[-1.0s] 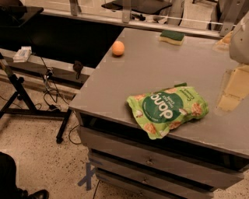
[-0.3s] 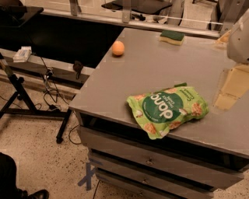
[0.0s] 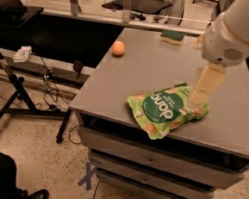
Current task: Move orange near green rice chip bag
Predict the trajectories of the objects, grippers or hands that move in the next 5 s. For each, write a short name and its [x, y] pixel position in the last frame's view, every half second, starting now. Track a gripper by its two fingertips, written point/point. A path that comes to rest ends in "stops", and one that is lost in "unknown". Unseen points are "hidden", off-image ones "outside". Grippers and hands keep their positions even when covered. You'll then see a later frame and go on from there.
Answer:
orange: [118, 48] [118, 48] [118, 48] [118, 48] [118, 48] [118, 48] [118, 48] [118, 48] [118, 48] [120, 47] [126, 42]
robot gripper: [192, 106]/[193, 46] [152, 90]/[156, 42] [133, 77]/[141, 35] [125, 69]/[136, 31] [123, 65]/[140, 31] [116, 61]/[132, 33] [113, 59]/[127, 35] [111, 58]/[124, 39] [109, 57]/[120, 42] [113, 52]/[119, 43] [120, 49]/[125, 40]

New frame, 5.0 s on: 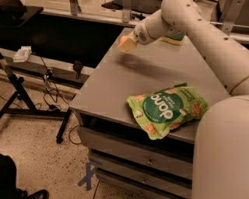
orange: [126, 42] [136, 51] [144, 63] [149, 72] [151, 78] [152, 80] [155, 84] [155, 81] [154, 84] [155, 82] [153, 81]
robot gripper: [120, 49]/[125, 40] [130, 57]/[136, 47] [137, 70]/[143, 59] [142, 79]/[148, 69] [143, 85]/[149, 74] [142, 88]/[152, 74] [138, 93]/[154, 72] [137, 95]/[156, 69] [137, 96]/[157, 68] [146, 90]/[167, 64] [158, 79]/[178, 56]

